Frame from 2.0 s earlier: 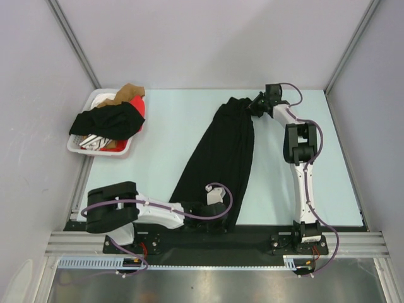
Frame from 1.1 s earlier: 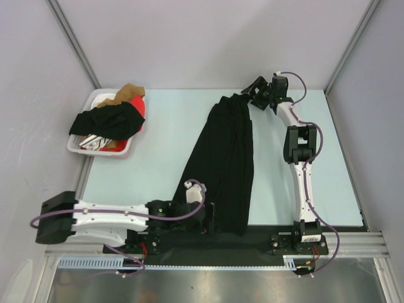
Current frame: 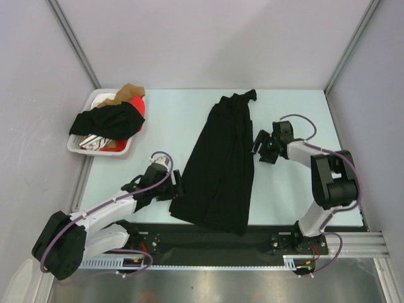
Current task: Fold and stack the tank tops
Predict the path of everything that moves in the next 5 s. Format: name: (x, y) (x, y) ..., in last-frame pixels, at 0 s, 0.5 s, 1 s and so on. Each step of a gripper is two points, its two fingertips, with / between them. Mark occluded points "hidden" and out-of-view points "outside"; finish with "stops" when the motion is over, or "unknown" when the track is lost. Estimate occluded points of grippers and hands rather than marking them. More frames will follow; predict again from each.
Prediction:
black tank top: (222, 168) (222, 168) (224, 165) (232, 157) (235, 155) (235, 157) (233, 158) stops
robot's left gripper: (172, 195)/(187, 192) (177, 193)/(188, 190) (180, 195)/(186, 193) (189, 197)/(195, 195) (199, 202)/(201, 202) (198, 207)/(198, 207) (196, 209)/(196, 209) (192, 210)/(200, 209) (188, 213)/(198, 212) (191, 218)/(199, 217) (189, 220)/(189, 220)
robot's right gripper: (249, 153)/(260, 159) (248, 126)/(254, 132) (255, 125)/(255, 125) (265, 117)/(265, 117) (263, 120)/(274, 130) (258, 179)/(270, 185) (262, 198)/(271, 203) (260, 218)/(269, 222) (263, 223)/(263, 223) (267, 225)/(267, 225) (267, 227)/(267, 227)

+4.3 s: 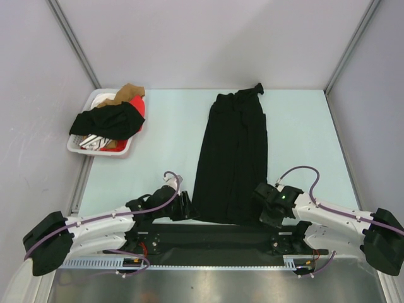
black tank top: (233, 160) (233, 161) (232, 160) (232, 156) (233, 146) (234, 142) (235, 138) (235, 135) stops
robot's left gripper: (190, 216)/(198, 215) (192, 220)/(192, 220) (185, 221)/(185, 221) (188, 204)/(188, 204) (194, 181)/(194, 181) (199, 162)/(199, 162) (202, 141)/(202, 141) (203, 134)/(203, 134) (205, 128)/(205, 128) (193, 128)/(208, 124) (184, 153)/(200, 150)
robot's right gripper: (265, 224)/(265, 224) (267, 226)/(267, 226) (264, 223)/(264, 223) (262, 208)/(262, 208) (270, 183)/(270, 183) (271, 164)/(271, 164) (272, 149)/(272, 149) (271, 139)/(271, 139) (268, 133)/(268, 133) (263, 129)/(279, 138) (266, 156)/(277, 163)

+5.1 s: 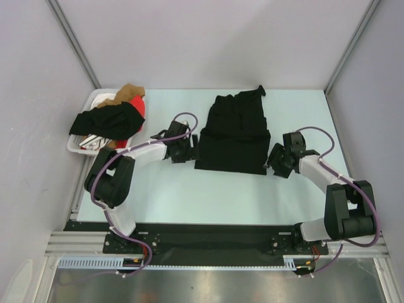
black tank top: (234, 134) (234, 134) (235, 134) (236, 135) (236, 136) (236, 141) (236, 152) (236, 159) (236, 151) (238, 145) (238, 140)
robot's left gripper: (186, 161)/(201, 158) (190, 161)/(202, 159) (194, 163)/(203, 161) (194, 167)/(202, 166) (198, 167)/(198, 167) (196, 167)/(196, 167) (197, 187)/(197, 187) (191, 200)/(191, 200) (196, 161)/(196, 161) (200, 133)/(200, 133) (203, 119)/(203, 119)
robot's right gripper: (264, 166)/(274, 173) (261, 171)/(266, 175) (266, 174)/(266, 174) (268, 174)/(268, 174) (268, 169)/(268, 169) (273, 175)/(273, 175) (273, 193)/(273, 193) (276, 202)/(276, 202) (277, 167)/(277, 167) (277, 135)/(277, 135) (274, 121)/(274, 121)

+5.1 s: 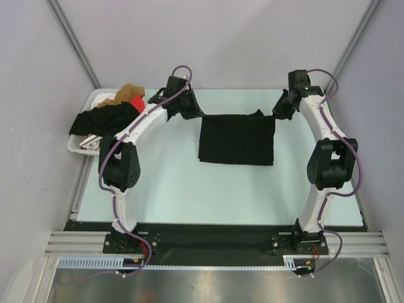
black tank top: (237, 139) (237, 138) (237, 138) (237, 138) (238, 137) (264, 140) (304, 146) stops
robot's left gripper: (203, 115)/(203, 115) (200, 112)/(208, 107) (182, 116)/(198, 108) (190, 141)/(206, 136) (187, 146)/(203, 141) (185, 147)/(201, 143) (186, 150)/(203, 146) (167, 141)/(186, 134) (109, 120)/(127, 106) (114, 123)/(127, 113) (107, 118)/(107, 118)
robot's right gripper: (273, 117)/(273, 117) (266, 108)/(272, 113) (267, 117)/(279, 127) (263, 126)/(276, 134) (260, 124)/(266, 127) (301, 142)/(301, 142) (335, 160)/(335, 176) (346, 142)/(352, 164) (278, 141)/(294, 153) (268, 144)/(285, 154) (267, 139)/(285, 149)

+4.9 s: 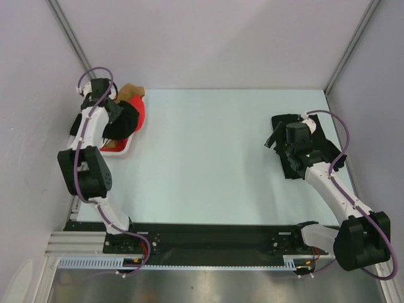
crumpled black garment: (107, 121) (103, 120) (100, 120) (98, 120) (95, 120) stops
robot's left gripper: (115, 117)/(115, 117) (85, 124)/(86, 120) (103, 143)/(110, 124) (93, 144)/(106, 125) (120, 118)/(139, 109) (134, 117)/(142, 115) (134, 117)/(134, 117) (103, 60)/(103, 60) (133, 108)/(155, 105) (136, 120)/(148, 119) (126, 106)/(126, 106)
robot's right gripper: (268, 140)/(286, 150) (264, 141)/(281, 151) (261, 142)/(278, 151) (259, 143)/(276, 152) stops

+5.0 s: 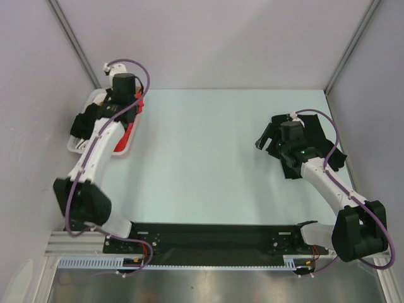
red tank top: (126, 122) (124, 107) (149, 138) (190, 151) (207, 160) (212, 163) (212, 163) (220, 161) (229, 161) stops
robot's left gripper: (123, 103)/(123, 103) (80, 45)/(80, 45) (144, 78)/(144, 78) (185, 84)/(185, 84) (191, 125)/(201, 124) (169, 121)/(189, 118) (163, 139)/(183, 136) (178, 152)/(197, 151) (192, 166)/(206, 165) (193, 169)/(204, 167) (195, 167)/(195, 167)
robot's right gripper: (257, 143)/(274, 151) (256, 143)/(273, 151) (251, 143)/(267, 148) (239, 151)/(254, 152) (243, 165)/(258, 167) (229, 202)/(242, 198) (225, 204)/(234, 200) (259, 170)/(259, 170) (292, 158)/(292, 158) (290, 157)/(290, 157) (290, 156)/(290, 156)

